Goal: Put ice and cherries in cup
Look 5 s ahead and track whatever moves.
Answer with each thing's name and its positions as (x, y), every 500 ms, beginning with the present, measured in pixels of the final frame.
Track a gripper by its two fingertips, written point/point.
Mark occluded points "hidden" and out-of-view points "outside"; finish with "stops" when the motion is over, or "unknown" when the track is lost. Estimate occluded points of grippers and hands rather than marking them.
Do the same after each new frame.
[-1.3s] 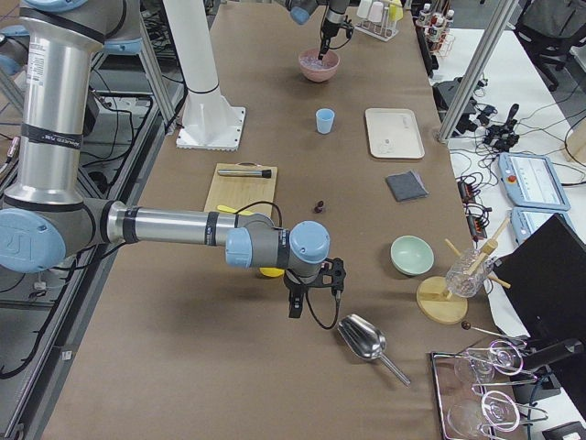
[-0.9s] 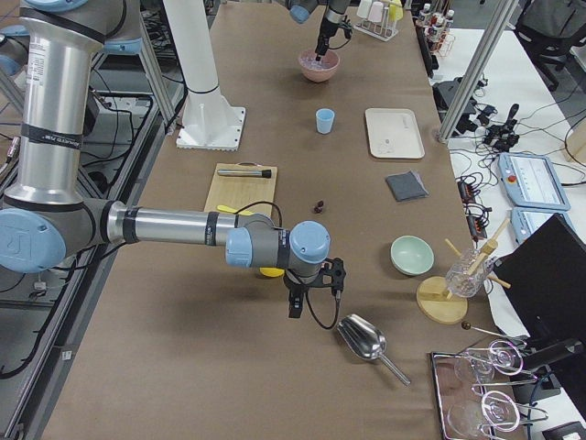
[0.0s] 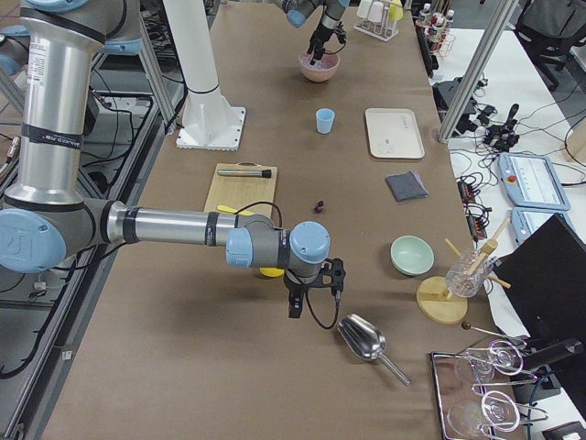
robot's left gripper: (307, 57)/(310, 67) (305, 60)/(307, 70) (304, 62)/(306, 70) (304, 64)/(306, 70) (304, 65)/(305, 71) (301, 68)/(302, 74) (302, 71)/(302, 72) (304, 70)/(304, 70) (308, 65)/(308, 68) (306, 60)/(307, 70) (302, 58)/(304, 69)

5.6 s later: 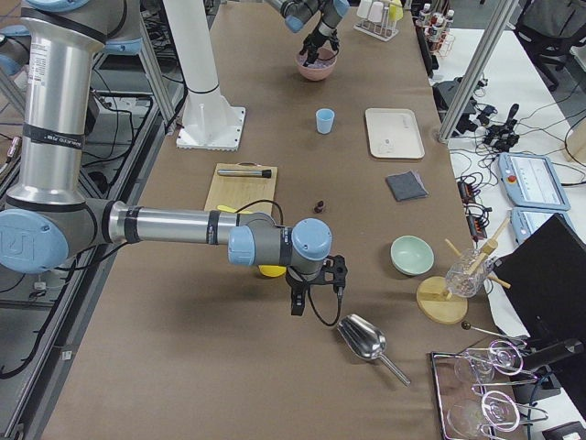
robot's left gripper: (300, 58)/(302, 69) (300, 59)/(304, 70) (303, 59)/(307, 70) (303, 60)/(307, 71) (304, 61)/(307, 71) (312, 57)/(311, 67) (316, 55)/(313, 66) (319, 58)/(315, 68) (318, 61)/(313, 70) (317, 62)/(313, 71) (314, 66)/(311, 71)

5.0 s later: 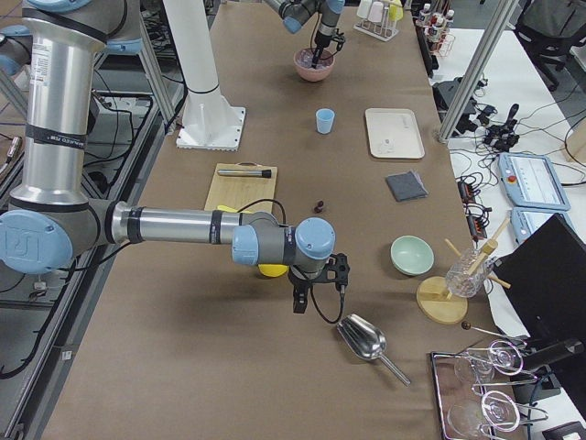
clear ice cube: (314, 67) (314, 63) (313, 59) (314, 64) (316, 73) (318, 84) (320, 98) (323, 106) (325, 112) (324, 114) hidden
robot's left gripper: (313, 66)/(311, 71) (313, 67)/(312, 69) (312, 61)/(311, 64) (315, 57)/(314, 59) (315, 68)/(315, 71) (316, 84)/(317, 87) (317, 98)/(318, 101) (323, 108)/(324, 111) (322, 111)/(324, 114) stops

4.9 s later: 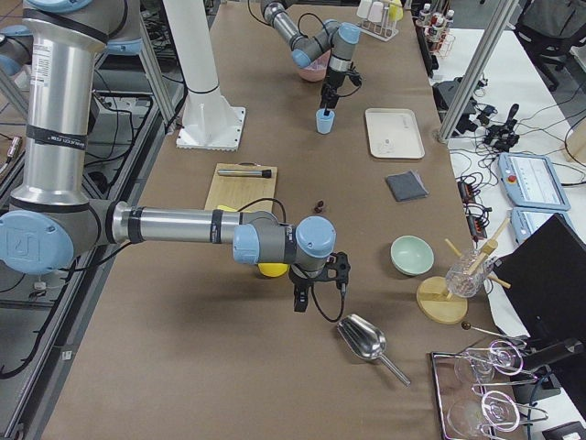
robot's left gripper: (321, 111)/(325, 117) (324, 100)/(330, 109) (342, 67)/(344, 76) (353, 31)/(351, 41) (353, 7)/(348, 17) outside/(346, 1) outside/(339, 0) stops
robot's right gripper: (299, 274)/(298, 305) (299, 274)/(298, 305) (299, 275)/(298, 305) (299, 274)/(298, 305) (299, 274)/(298, 305) (299, 275)/(298, 305) (315, 256)/(314, 285) (330, 221)/(329, 246) (321, 199)/(319, 218) (315, 199)/(313, 217) (321, 194)/(319, 212)

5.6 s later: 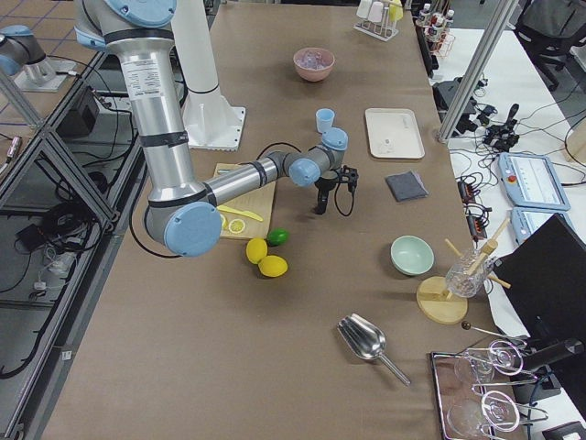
dark red cherries: (319, 207) (319, 207) (319, 207) (319, 207) (318, 207) (318, 208) (318, 208) (320, 201) (323, 194) (326, 186) (331, 171)
robot's right gripper: (321, 196)/(320, 214) (321, 197)/(319, 215) (321, 199)/(320, 217) (322, 199)/(320, 218) (321, 199)/(320, 218) (320, 199)/(319, 217) (320, 200)/(319, 213) (320, 203)/(320, 209) (323, 198)/(322, 202) (325, 186)/(325, 190) (330, 171)/(329, 175)

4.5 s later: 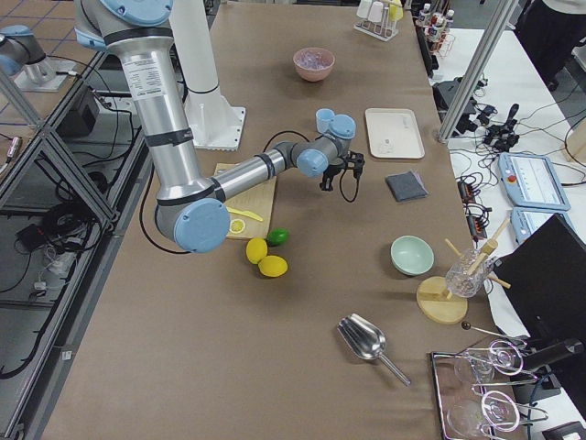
dark red cherries: (326, 187) (331, 172) hidden hidden hidden hidden hidden hidden (327, 116) hidden hidden
robot's right gripper: (325, 187)/(324, 191) (329, 172)/(329, 176) (331, 157)/(331, 161) (326, 131)/(325, 134) (319, 112)/(318, 115) (321, 102)/(321, 105) (325, 107)/(325, 109) (327, 108)/(326, 111) (327, 105)/(325, 114) (328, 100)/(324, 118) (335, 109)/(329, 127)

